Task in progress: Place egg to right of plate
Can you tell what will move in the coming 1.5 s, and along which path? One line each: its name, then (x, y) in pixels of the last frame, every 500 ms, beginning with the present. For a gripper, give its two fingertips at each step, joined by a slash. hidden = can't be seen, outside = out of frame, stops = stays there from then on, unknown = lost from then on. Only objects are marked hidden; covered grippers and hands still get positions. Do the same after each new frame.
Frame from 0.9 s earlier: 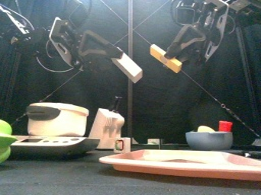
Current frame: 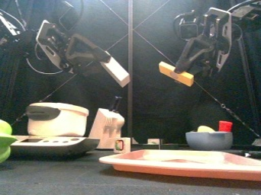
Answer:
white rectangular block: (115, 69) (112, 67) (111, 61) (110, 62)
yellow rectangular block: (176, 74) (215, 91) (251, 112) (259, 134)
left gripper: (109, 59)/(104, 66) (106, 56)/(102, 64) (104, 50)/(100, 59) (104, 51)/(99, 60)
right gripper: (177, 72)/(177, 82) (215, 88)/(218, 99) (256, 110)/(258, 118) outside

